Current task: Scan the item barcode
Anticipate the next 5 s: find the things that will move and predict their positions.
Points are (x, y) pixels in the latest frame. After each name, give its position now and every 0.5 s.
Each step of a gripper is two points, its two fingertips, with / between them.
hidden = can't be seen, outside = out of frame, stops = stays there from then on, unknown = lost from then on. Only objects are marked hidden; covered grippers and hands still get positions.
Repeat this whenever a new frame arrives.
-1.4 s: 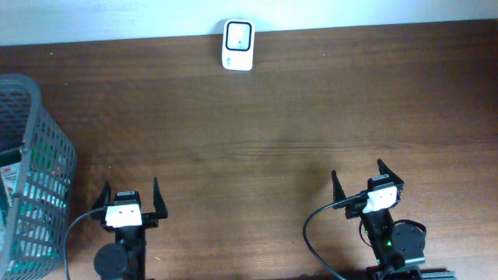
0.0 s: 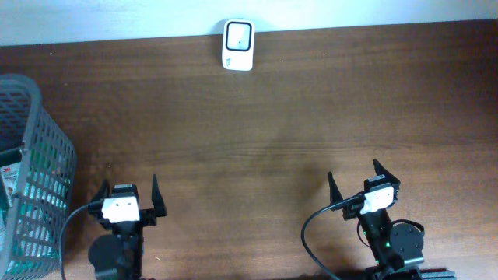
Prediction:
robot's left gripper: (108, 181)/(153, 177) (100, 115)/(147, 116) outside/(3, 114) outside/(10, 164) (30, 197)/(35, 189) outside (237, 135)/(237, 135) (271, 144)/(288, 143) (45, 67)/(96, 51) outside/(31, 140) (25, 166)/(51, 143)

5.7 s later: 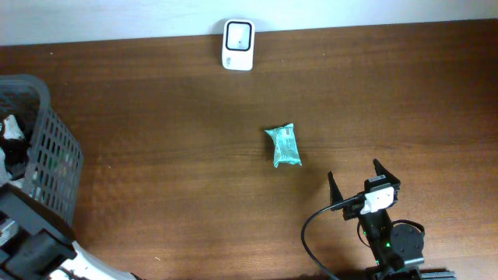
green-lidded jar: hidden (55, 112) (230, 145) (256, 160) stops
large green and white 3M package: (20, 198) (22, 198) (22, 198) (22, 198) (22, 198) (22, 198) (26, 156) (31, 113) (35, 70) (97, 104) (158, 138)
robot's left gripper: (44, 164)/(62, 149) outside/(8, 65) (214, 134)/(236, 136) (246, 153)/(270, 158) (123, 75)/(161, 69) outside/(3, 155) outside/(41, 191) (15, 207)/(21, 205) (19, 68)/(25, 67) (216, 148)/(218, 148) (185, 122)/(226, 120)

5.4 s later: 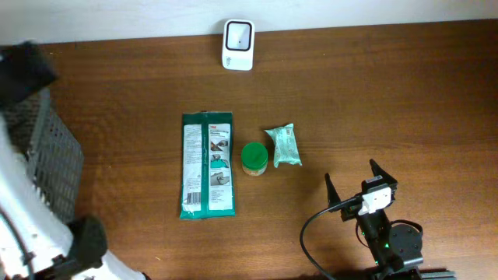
green-lidded jar: (254, 159) (254, 159) (254, 159) (254, 159) (254, 159) (254, 159) (254, 159) (262, 161) (274, 163) stops
large green and white 3M package: (208, 165) (208, 165) (208, 165) (208, 165) (208, 165) (208, 165) (208, 165) (220, 168) (239, 173) stops
white tube with gold cap: hidden hidden hidden hidden hidden hidden hidden (188, 169) (208, 172) stops
robot's left gripper: (7, 93)/(57, 64) outside/(17, 160) (15, 199)/(43, 186) (24, 199)/(26, 199) outside (171, 135)/(173, 135) (164, 170)/(165, 170) (203, 181)/(204, 181) (198, 180)/(225, 184) (106, 99)/(151, 96) outside

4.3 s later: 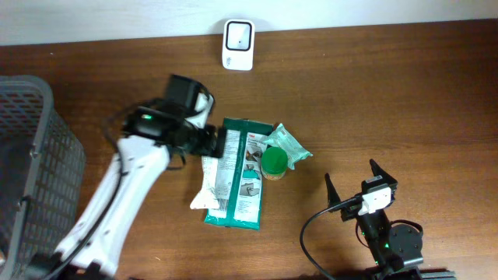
small orange and white box: hidden hidden hidden hidden hidden (2, 86) (164, 156) (193, 156) stops
gray plastic basket: (36, 180) (36, 180) (36, 180) (36, 180) (38, 180) (40, 180) (40, 180) (40, 180) (33, 179) (27, 178) (23, 176)
robot's left gripper: (185, 138)/(223, 144) outside outside/(7, 228) outside/(5, 244) (27, 211)/(27, 211) (1, 106)/(1, 106) (166, 155)/(166, 155) (173, 157)/(209, 154) (106, 128)/(149, 126) (59, 142)/(104, 135) (19, 166)/(73, 155)

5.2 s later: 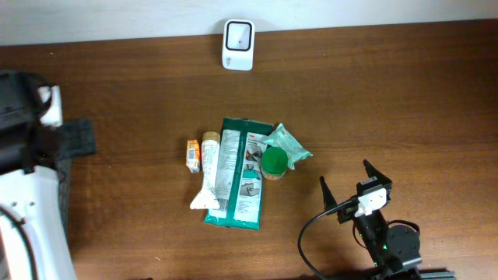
green-lidded jar: (274, 163) (274, 163) (274, 163) (274, 163) (274, 163) (274, 163) (274, 163) (275, 164) (279, 169) (288, 177) (297, 184)
gray plastic basket: (23, 176) (8, 174) stops
robot's left gripper: (26, 148)/(80, 139) (78, 113)/(128, 117) stops
robot's right gripper: (319, 180)/(358, 166) (319, 180)/(358, 166) (319, 180)/(358, 166) (319, 180)/(358, 166) (306, 175)/(341, 158) (266, 142)/(300, 135) (261, 147)/(292, 142) (258, 165)/(287, 160) (267, 160)/(282, 153) (296, 190)/(305, 179) (281, 174)/(315, 177)

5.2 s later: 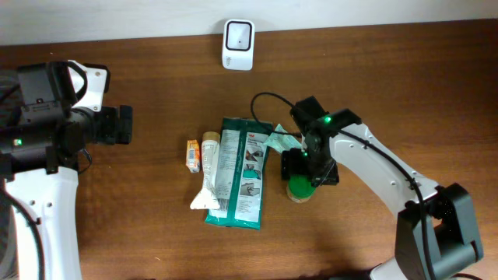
green-lidded jar: (300, 187) (284, 161) (258, 118) hidden hidden hidden hidden hidden (360, 145) (360, 145) hidden
robot's right gripper: (283, 179)/(314, 183) (282, 169)/(301, 168) (266, 119)/(268, 115) (245, 63)/(260, 51) (242, 42)/(244, 30) (291, 73)/(309, 68) (364, 135)/(381, 142) (330, 110)/(363, 111) (277, 146)/(277, 146) (284, 145)/(284, 145) (282, 124)/(300, 123)

